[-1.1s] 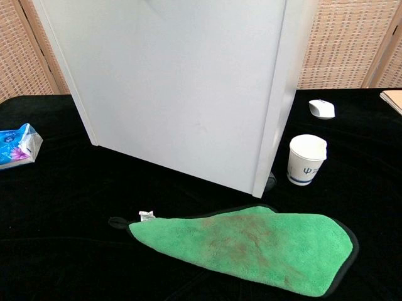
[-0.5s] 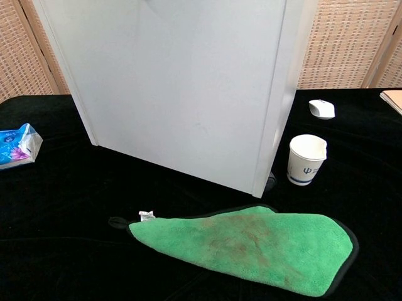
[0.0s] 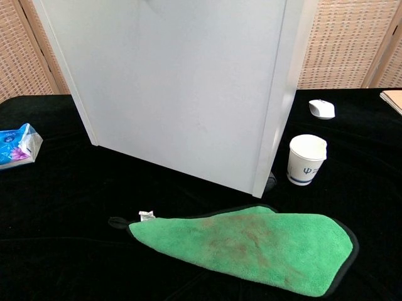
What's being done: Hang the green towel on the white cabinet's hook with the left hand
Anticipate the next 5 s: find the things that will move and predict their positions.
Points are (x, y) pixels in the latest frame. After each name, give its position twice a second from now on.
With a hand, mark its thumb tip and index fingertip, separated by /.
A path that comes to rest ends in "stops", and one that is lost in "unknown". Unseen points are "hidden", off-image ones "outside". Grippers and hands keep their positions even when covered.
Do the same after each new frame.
green towel: (258, 246) (258, 246) (258, 246) (258, 246) (258, 246) (250, 244) (210, 217) (174, 165) (154, 110) (169, 119) (160, 103)
left robot hand: outside (0, 176)/(26, 122) (100, 224)/(138, 171) (143, 243)/(178, 198) (152, 249)/(184, 210) (148, 232)/(166, 206) (122, 173)/(138, 154) (107, 90)/(119, 75) (106, 10)/(111, 0) (121, 9)/(124, 0) (123, 9)/(126, 0)

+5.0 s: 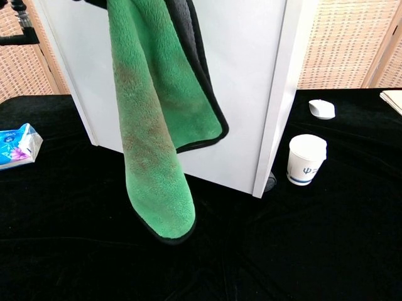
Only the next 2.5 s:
green towel: (160, 103) (171, 105) (163, 118) (148, 140) (135, 158) (133, 162)
left robot hand: (123, 9)/(126, 0) (133, 3)/(135, 0) (124, 21)/(121, 8) (103, 48)/(99, 9) (84, 73)/(82, 2) outside

